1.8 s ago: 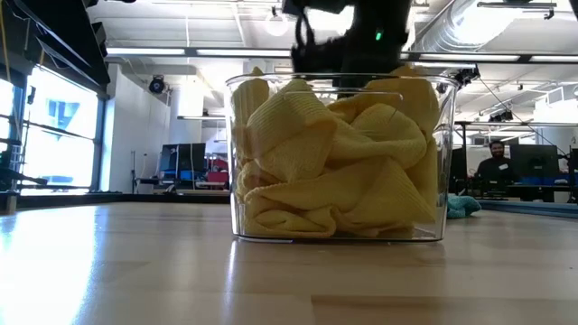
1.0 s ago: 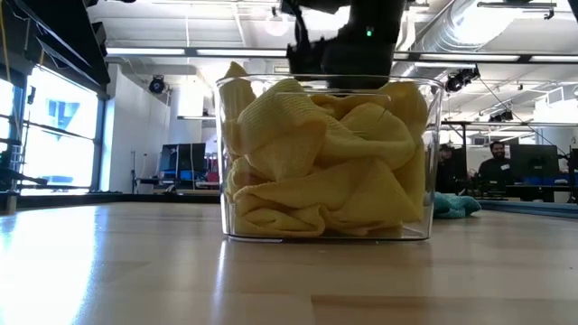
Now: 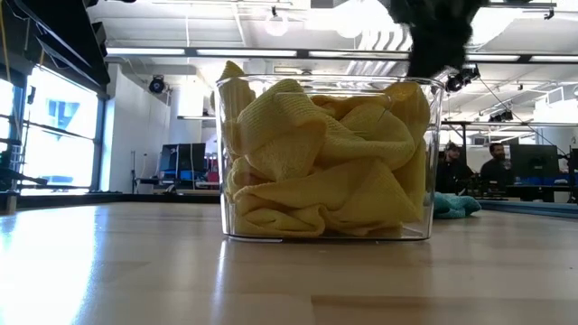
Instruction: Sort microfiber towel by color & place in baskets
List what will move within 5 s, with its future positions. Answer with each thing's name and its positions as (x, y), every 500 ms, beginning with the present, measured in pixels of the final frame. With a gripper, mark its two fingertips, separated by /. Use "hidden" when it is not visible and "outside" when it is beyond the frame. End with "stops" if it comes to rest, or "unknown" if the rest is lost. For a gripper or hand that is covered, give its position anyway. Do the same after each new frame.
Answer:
teal microfiber towel: (451, 206) (451, 206) (451, 206) (454, 185) (459, 131) (365, 89) hidden hidden hidden hidden hidden
robot's left gripper: (107, 80)/(101, 66) (110, 80)/(101, 66) (122, 79)/(117, 66) (153, 95)/(156, 87) (142, 88)/(139, 84) (142, 52)/(137, 45) stops
robot's right gripper: (398, 112)/(398, 112) (427, 161)/(431, 163) (419, 203)/(434, 201) (442, 238)/(448, 236) (468, 165)/(469, 165) (368, 70)/(368, 70) (313, 132)/(313, 132) (308, 193)/(308, 193) (300, 191)/(305, 191) (303, 144)/(317, 146) (315, 123)/(331, 126)

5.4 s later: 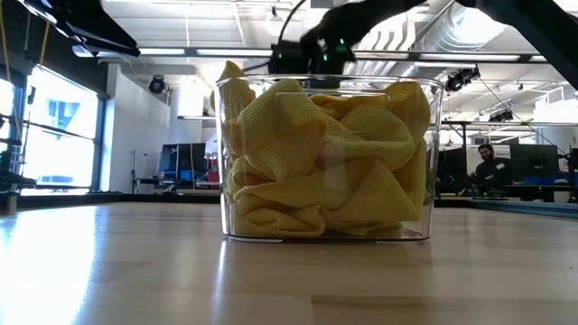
robot's left gripper: (142, 54)/(138, 48) (142, 55)/(139, 48) (142, 55)/(139, 48) (139, 50)/(137, 47) (161, 28)/(161, 28) (147, 43)/(147, 43) (147, 75)/(147, 75) stops
robot's right gripper: (300, 175)/(311, 177) (304, 203)/(315, 205) (310, 151)/(320, 153) (303, 130)/(305, 130) (313, 103)/(313, 104) (323, 95)/(323, 95) (328, 96)/(328, 96) (332, 98)/(333, 98) (379, 127)/(379, 127) (437, 118)/(437, 118) (455, 90)/(455, 90)

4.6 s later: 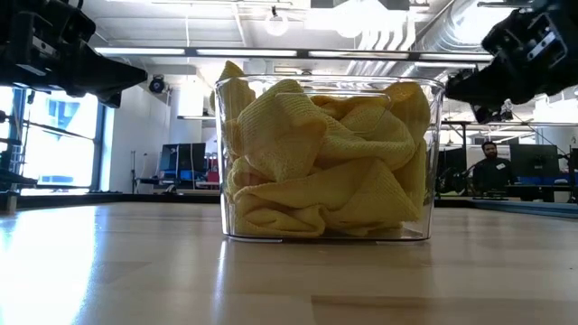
robot's right gripper: (443, 115)/(443, 115) (454, 96)/(454, 96) (455, 103)/(455, 103) stops

